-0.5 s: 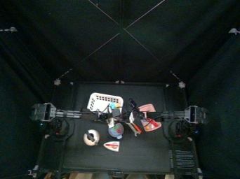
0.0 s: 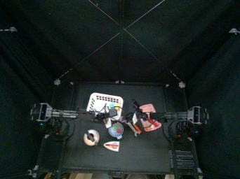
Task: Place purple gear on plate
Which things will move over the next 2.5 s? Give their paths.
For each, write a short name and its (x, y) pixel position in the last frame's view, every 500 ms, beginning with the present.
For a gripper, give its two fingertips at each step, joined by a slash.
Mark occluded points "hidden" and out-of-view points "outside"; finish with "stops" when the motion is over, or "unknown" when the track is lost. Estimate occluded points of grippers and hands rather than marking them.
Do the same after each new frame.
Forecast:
purple gear: (122, 119) (133, 115) (145, 111) stops
left gripper: (117, 123)/(119, 117) (113, 124)/(115, 119) (109, 126)/(111, 121) stops
right gripper: (122, 118)/(123, 121) (134, 114)/(134, 117) (145, 110)/(145, 113) stops

